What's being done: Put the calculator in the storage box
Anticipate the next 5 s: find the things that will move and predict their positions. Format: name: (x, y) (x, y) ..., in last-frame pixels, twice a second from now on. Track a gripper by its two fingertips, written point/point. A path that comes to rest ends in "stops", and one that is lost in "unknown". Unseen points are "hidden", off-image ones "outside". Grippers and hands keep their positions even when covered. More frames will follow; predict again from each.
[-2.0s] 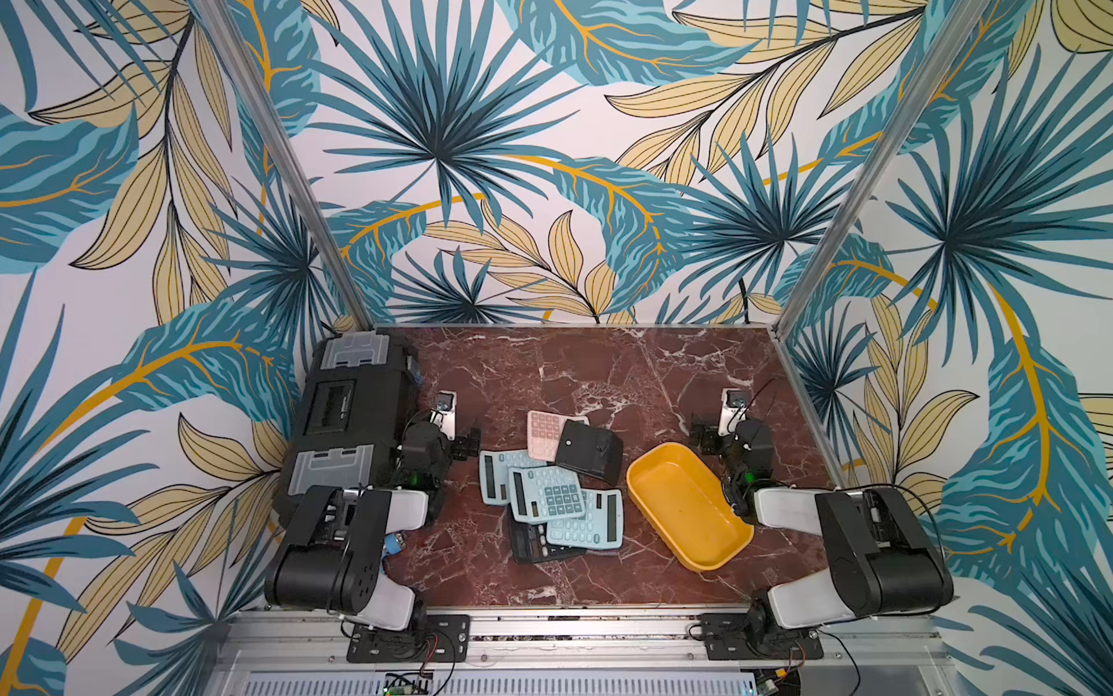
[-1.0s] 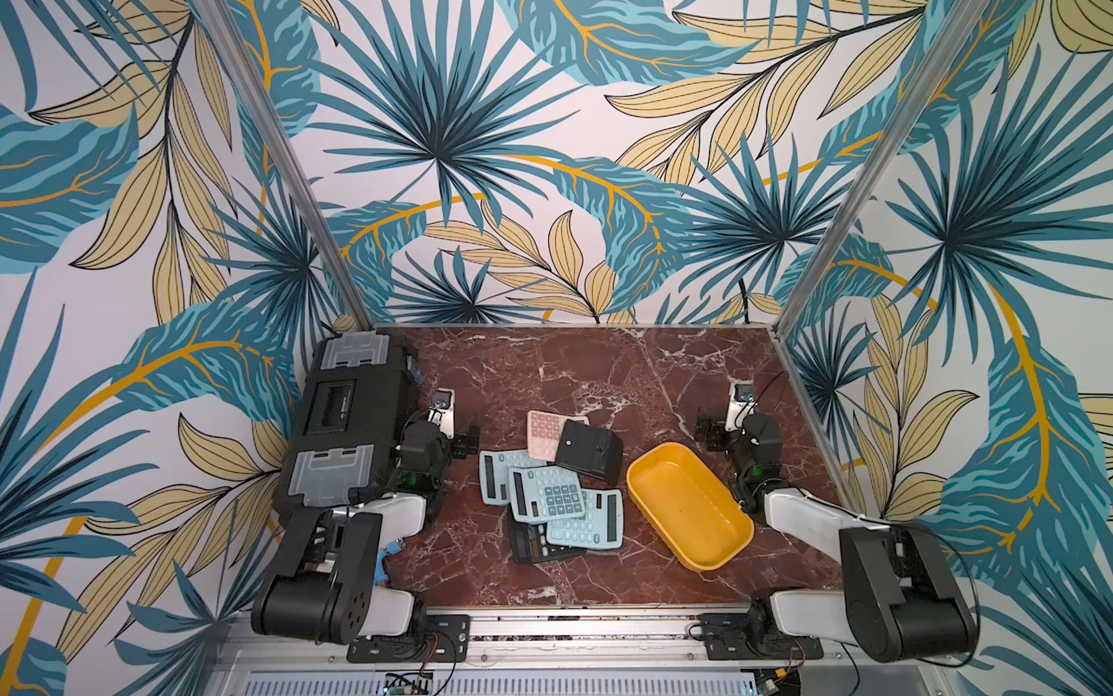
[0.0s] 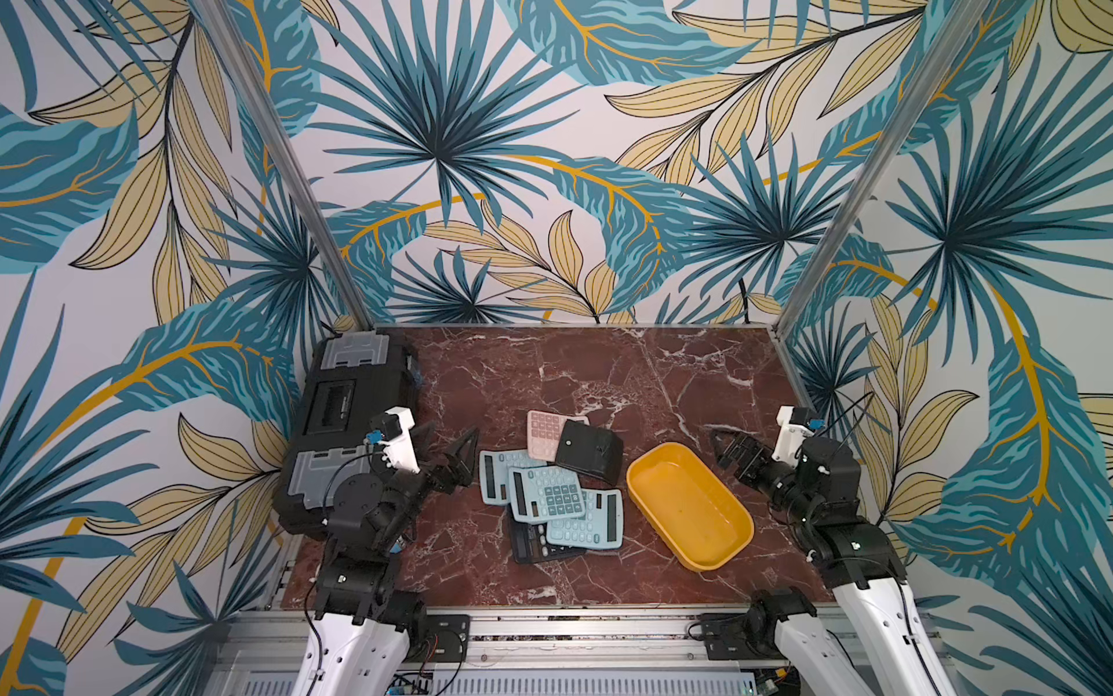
robot's left gripper: (436, 423)/(477, 430) (451, 445)/(485, 437) (487, 467)/(523, 459) (486, 462)/(524, 456) (486, 462)/(524, 457) (486, 462)/(524, 457) (486, 461)/(524, 456) (485, 461)/(523, 456) (483, 462)/(522, 456) (480, 512)/(517, 500) (512, 565)/(540, 551)
robot's right gripper: (712, 432)/(746, 452) (670, 459)/(697, 481) (638, 455)/(670, 471) (634, 452)/(669, 466) (631, 459)/(663, 469) (640, 462)/(665, 467) (626, 464)/(652, 466) (631, 467)/(640, 466) (643, 480)/(646, 480) (651, 507)/(654, 507) (645, 531)/(648, 530)

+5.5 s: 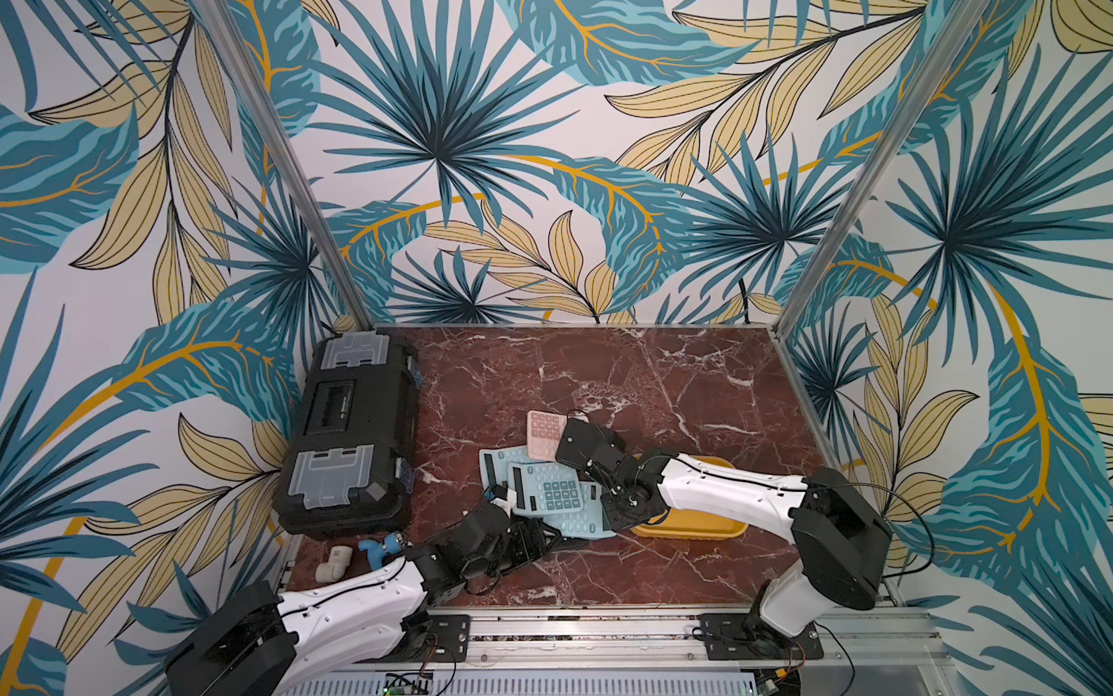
yellow storage box: (685, 498) (652, 465) (659, 442) (689, 477) (673, 501) (648, 509) (640, 515) (640, 515) (639, 515) (634, 515) (620, 512)
light blue calculator: (546, 489) (529, 463) (543, 435) stops
light blue calculator: (579, 512) (558, 484) (563, 452) stops
light blue calculator: (515, 472) (499, 452) (492, 432) stops
black calculator with grey keys: (546, 525) (529, 491) (537, 456) stops
black calculator with plain back: (588, 447) (576, 421) (581, 398) stops
pink calculator: (556, 437) (546, 416) (548, 393) stops
robot's left gripper: (533, 548)/(560, 535) (521, 514)/(549, 498) (524, 465)/(550, 447) (516, 461)/(547, 444) (498, 469)/(534, 456) (491, 448)/(529, 436) (493, 438)/(531, 429) (491, 435)/(531, 428) (491, 434)/(530, 426) (483, 432)/(522, 423) (487, 444)/(522, 432)
robot's right gripper: (623, 516)/(626, 515) (602, 485)/(605, 484) (609, 458)/(612, 458) (633, 495)/(636, 494) (611, 518)/(614, 518) (567, 520)/(584, 519) (556, 504)/(590, 500) (655, 492)/(692, 498) (693, 522)/(727, 530) (679, 520)/(702, 522) (655, 501)/(676, 500)

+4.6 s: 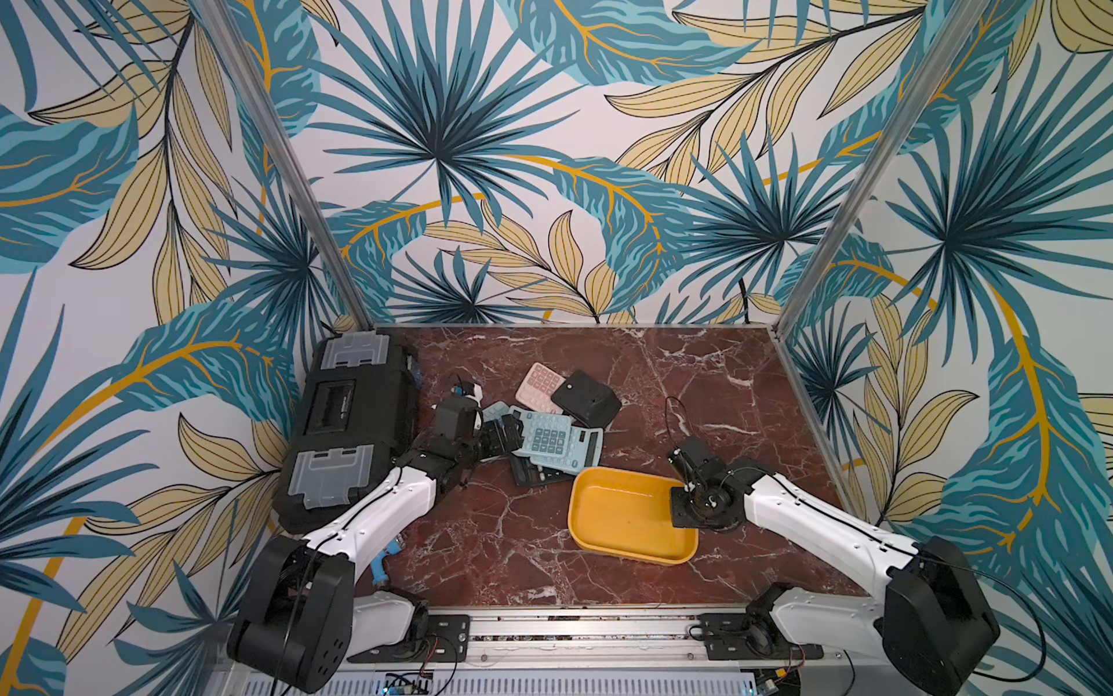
light blue calculator: (539, 435) (539, 435) (539, 435) (541, 435) (541, 430) (546, 416) (560, 419) (566, 416) (569, 415) (577, 419) (602, 478)
robot's left gripper: (483, 435)/(521, 425) (489, 444)/(523, 432) (503, 434)/(524, 426) (506, 439)/(516, 435) (510, 428)/(514, 427) (513, 420)/(516, 418) (525, 425)/(527, 423) (533, 425)/(534, 424) (534, 425)/(536, 424) (530, 437)/(546, 426) (510, 445)/(538, 432)
robot's right gripper: (674, 515)/(696, 516) (652, 501)/(677, 499) (654, 496)/(689, 495) (652, 498)/(685, 498) (643, 497)/(676, 499) (616, 472)/(651, 479) (600, 430)/(621, 439) (585, 412)/(597, 421) (587, 411)/(590, 414) (599, 420)/(602, 422) (622, 474)/(626, 476)

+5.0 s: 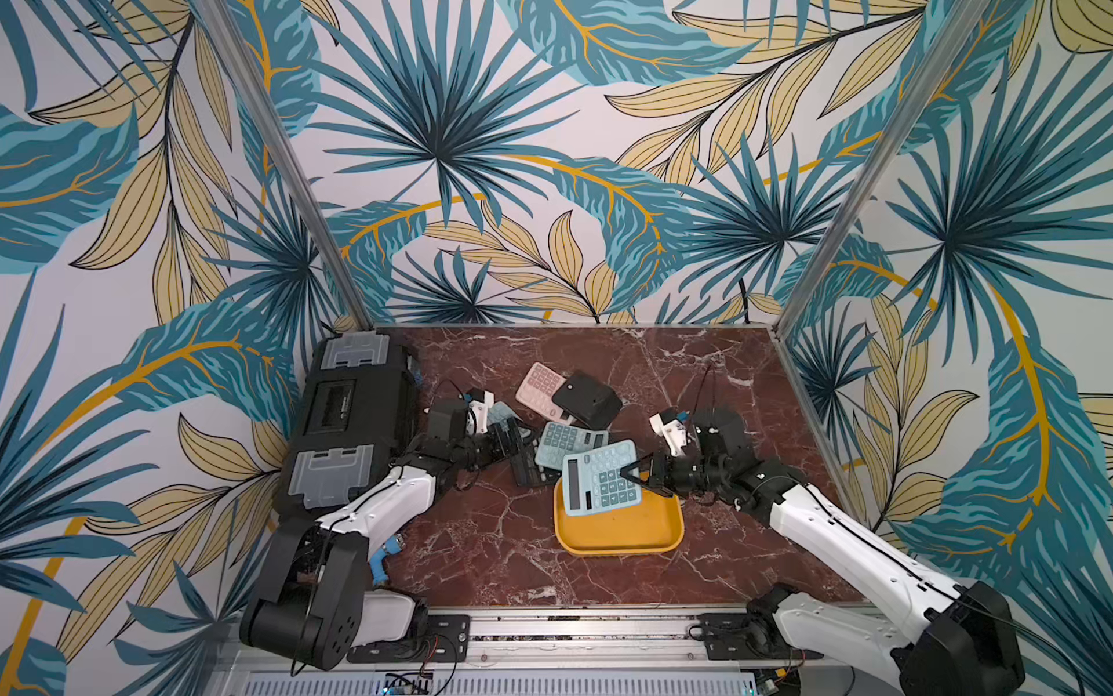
light blue calculator: (602, 478) (603, 509) (604, 514) stops
robot's left gripper: (510, 445)/(538, 432) (509, 446)/(537, 432) (509, 446)/(537, 432) (509, 446)/(537, 432) (509, 446)/(537, 432) (509, 446)/(537, 432) (499, 443)/(531, 430) (501, 453)/(528, 442) (510, 455)/(526, 448) (520, 458)/(523, 456) (509, 447)/(513, 445)
robot's right gripper: (622, 474)/(626, 476) (620, 501)/(624, 503) (618, 508)/(630, 513) (623, 513)/(639, 517) (620, 519)/(637, 521) (623, 513)/(644, 515) (619, 514)/(642, 515) (621, 491)/(652, 493) (624, 491)/(662, 495) stops

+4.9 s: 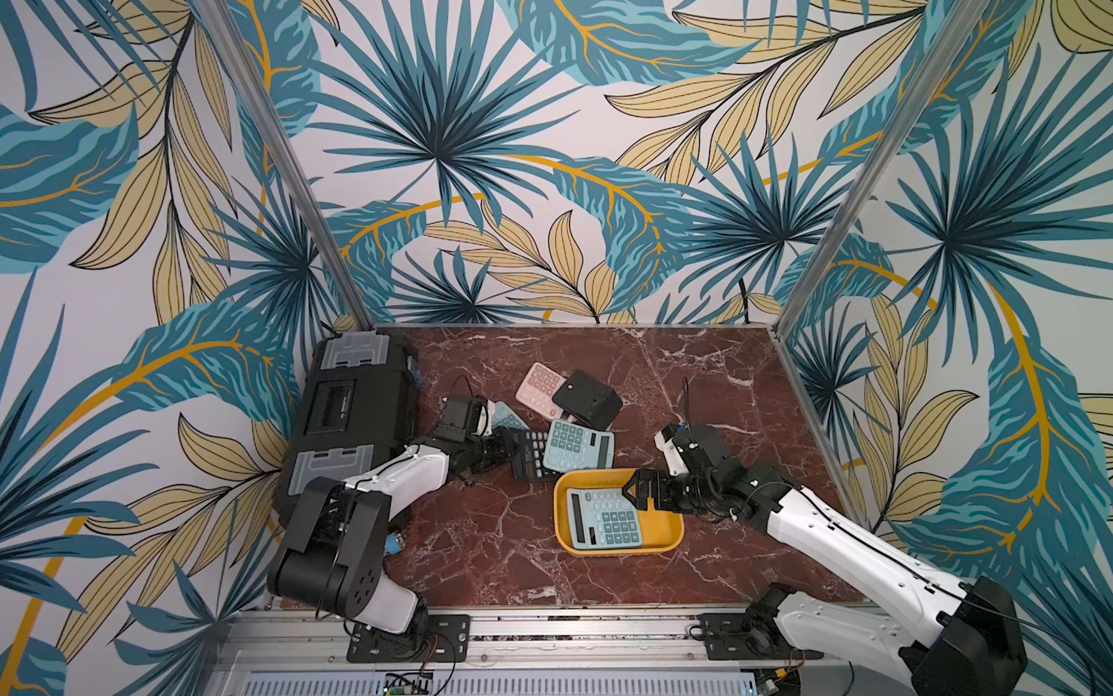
black calculator with grey keys: (541, 454) (520, 407) (546, 397) (579, 397) (588, 408) (590, 409) (592, 410) (600, 397) (612, 381) (619, 371) (619, 368)
robot's left gripper: (515, 450)/(519, 448) (494, 402)/(498, 400) (520, 385)/(524, 386) (552, 384)/(555, 385) (564, 388)/(567, 389) (565, 389)/(567, 390) (542, 365)/(564, 371) (544, 401)/(567, 389) (595, 414)/(607, 403) (615, 393)/(616, 390) (615, 393)/(620, 384)
robot's right gripper: (623, 492)/(663, 496) (612, 476)/(651, 475) (610, 438)/(648, 429) (617, 400)/(645, 388) (609, 401)/(622, 402) (607, 404)/(608, 405) (610, 411)/(612, 413) (621, 396)/(622, 398) (628, 387)/(628, 391) stops

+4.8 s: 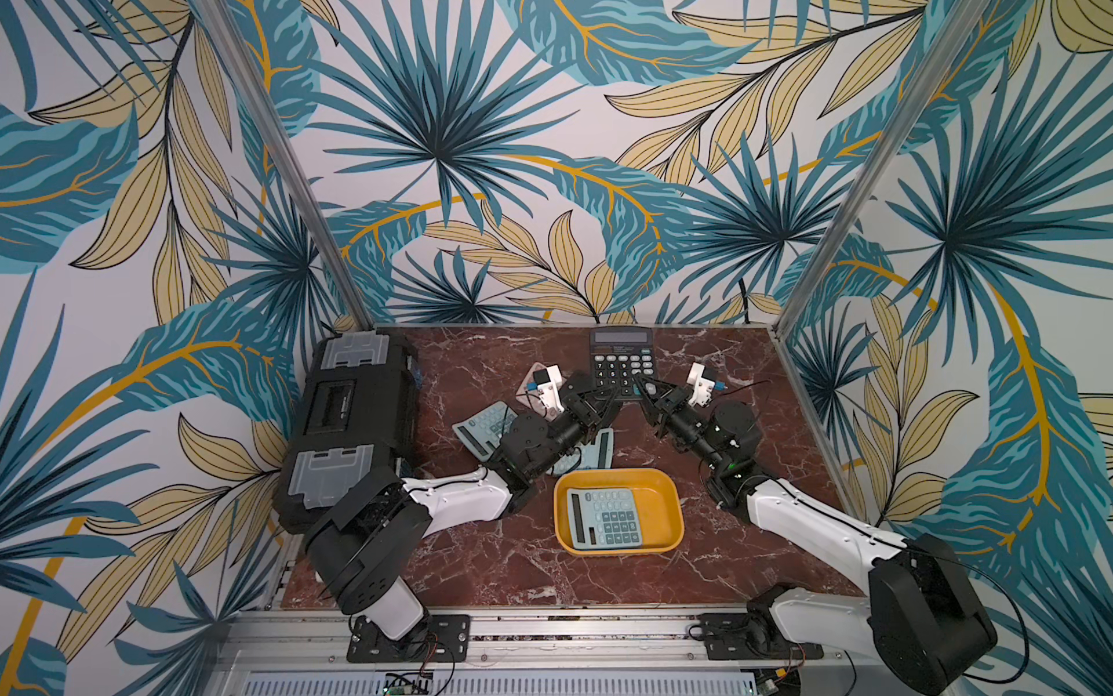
black calculator with grey keys: (623, 365) (614, 372) (614, 371) (598, 380) (581, 411) (590, 425) (596, 437) (596, 437) (599, 442) (615, 470) (637, 492)
robot's left gripper: (615, 391)/(617, 388) (619, 392)/(623, 386) (620, 392)/(622, 389) (594, 397)/(597, 394) (572, 423)/(575, 421) (576, 438)/(578, 437) (584, 449)/(586, 447) (584, 449)/(586, 447) (578, 452)/(589, 446) (532, 430)/(565, 422) (508, 433)/(544, 426)
robot's right gripper: (634, 378)/(634, 381) (625, 385)/(625, 389) (622, 386)/(622, 405) (625, 391)/(655, 401) (622, 403)/(647, 403) (616, 395)/(631, 393) (614, 404)/(621, 403) (616, 416)/(620, 415) (620, 419)/(622, 418) (640, 453)/(643, 454) (668, 483)/(671, 484)

